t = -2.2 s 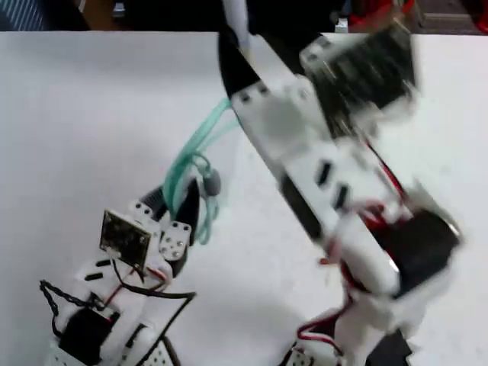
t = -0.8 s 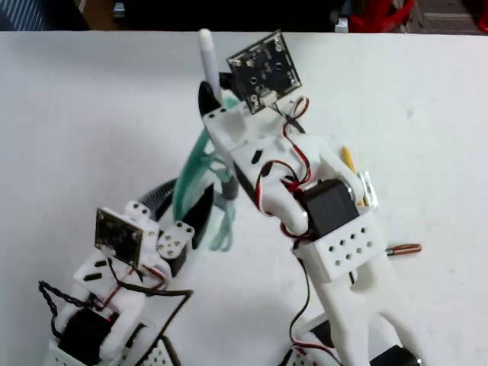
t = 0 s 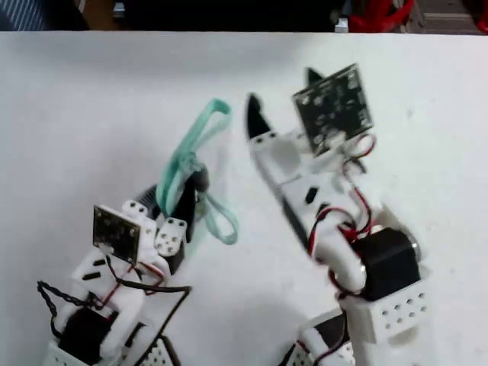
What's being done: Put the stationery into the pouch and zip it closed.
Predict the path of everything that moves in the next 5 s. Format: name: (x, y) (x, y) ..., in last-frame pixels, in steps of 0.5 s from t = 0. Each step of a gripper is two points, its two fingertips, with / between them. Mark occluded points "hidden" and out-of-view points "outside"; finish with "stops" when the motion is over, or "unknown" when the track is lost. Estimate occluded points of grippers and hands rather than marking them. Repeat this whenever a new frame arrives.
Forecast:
yellow pen: hidden hidden (356, 184) (356, 184) (354, 184) (336, 185) (310, 161) (251, 82) (206, 31) (193, 56) hidden
right gripper: (252, 93)/(309, 68) (305, 135)/(344, 123) (347, 170)/(370, 167) (345, 173)/(360, 170) (343, 168)/(356, 165) (325, 172)/(339, 166) (294, 145)/(310, 136) (237, 72)/(257, 66) (194, 27)/(214, 24) (183, 52)/(199, 47) (221, 66)/(252, 56)

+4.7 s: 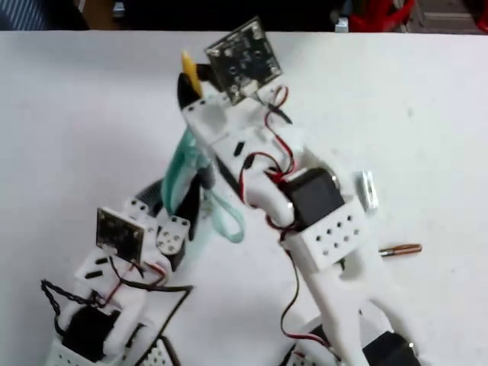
right gripper: (183, 73)/(198, 68) (247, 61)/(288, 47) (338, 77)/(390, 68) (353, 167)/(391, 156) (320, 189)/(350, 173) (320, 194)/(345, 179) (319, 197)/(342, 183) (320, 198)/(342, 185) (320, 201)/(341, 190) stops

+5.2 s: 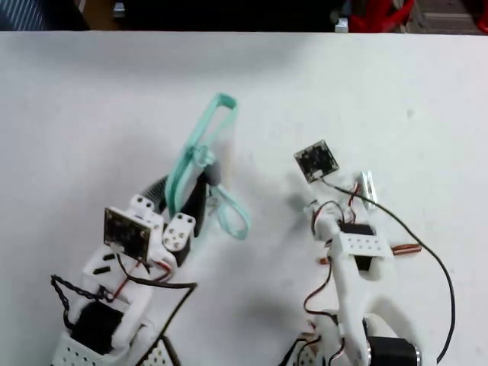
right gripper: (319, 200)/(339, 190) (319, 200)/(339, 190) (319, 200)/(339, 190) (317, 199)/(341, 189) (316, 197)/(346, 189) (320, 197)/(350, 191) (323, 197)/(353, 192) (325, 196)/(352, 192) (327, 195)/(351, 191) stops

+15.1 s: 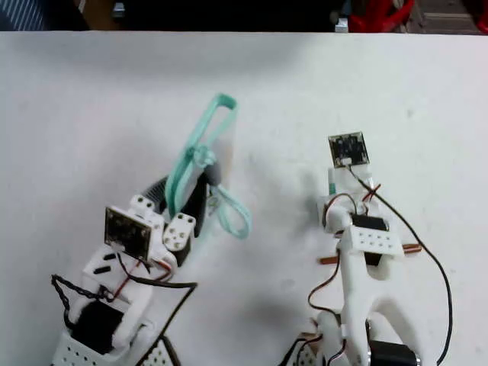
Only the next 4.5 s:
mesh pouch with teal zipper: (203, 163) (205, 164) (207, 165) (208, 165) (207, 165) (205, 167) (205, 169) (208, 169) stops
green and white glue stick: (336, 189) (298, 150) (259, 111) (241, 84) (230, 71) (212, 86) (213, 114) (210, 149) (209, 154) (209, 158)
left gripper: (181, 172)/(204, 172) (183, 173)/(207, 174) (185, 174)/(209, 176) (186, 175)/(210, 176) (186, 175)/(210, 176) (185, 176)/(210, 178) (184, 176)/(209, 179) (187, 175)/(213, 182) (190, 175)/(219, 185) (190, 175)/(219, 184)
right gripper: (329, 194)/(345, 191) (289, 158)/(309, 149) (249, 122)/(272, 108) (229, 93)/(253, 81) (217, 78)/(242, 70) (200, 94)/(223, 85) (207, 107)/(241, 90) (227, 98)/(278, 72) (229, 112)/(278, 86) (228, 103)/(272, 81)

